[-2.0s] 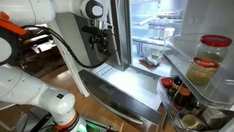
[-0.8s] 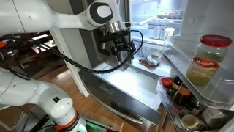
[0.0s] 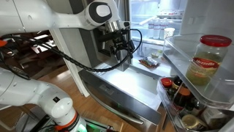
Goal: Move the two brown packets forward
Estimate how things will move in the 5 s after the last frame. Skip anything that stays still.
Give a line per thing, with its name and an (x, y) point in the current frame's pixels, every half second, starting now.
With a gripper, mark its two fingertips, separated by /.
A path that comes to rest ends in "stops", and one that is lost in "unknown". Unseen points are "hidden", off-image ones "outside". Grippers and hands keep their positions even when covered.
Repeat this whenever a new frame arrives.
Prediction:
gripper: (132, 58)/(120, 60) (132, 58)/(120, 60) (137, 58)/(127, 59) (138, 61)/(129, 60) (140, 60)/(131, 59) (147, 60)/(138, 59) (151, 60)/(142, 59) (154, 60)/(145, 59) (154, 62)/(145, 60) (153, 64)/(144, 62) (154, 67)/(145, 66)

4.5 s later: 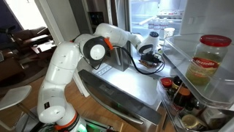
brown and green snack packet: (147, 64) (148, 64) (148, 64) (149, 65) (148, 67) (147, 76) (147, 88) stops
gripper: (153, 64)/(144, 62) (154, 67)/(145, 66) (153, 67)/(148, 67) (155, 68)/(153, 68) (152, 71)/(151, 71) (153, 72)/(149, 73) (154, 66)/(144, 68) (151, 62)/(141, 64) (152, 62)/(143, 63) (156, 61)/(147, 61) (157, 62)/(148, 63)

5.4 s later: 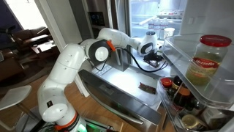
brown and silver snack packet: (152, 63) (151, 63) (151, 64) (152, 66) (148, 69) (144, 76) (143, 93) stops
gripper: (157, 64)/(150, 64) (156, 64)/(153, 64) (153, 65)/(153, 65) (154, 66)/(154, 66) (151, 69)/(150, 69) (148, 70)/(147, 70) (152, 65)/(145, 64) (153, 59)/(143, 56) (158, 55)/(149, 53) (156, 57)/(146, 54) (155, 56)/(145, 54)

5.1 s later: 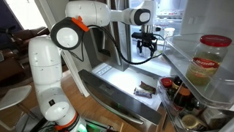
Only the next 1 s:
gripper: (151, 56)/(141, 53) (150, 52)/(139, 50) (146, 52)/(134, 49)

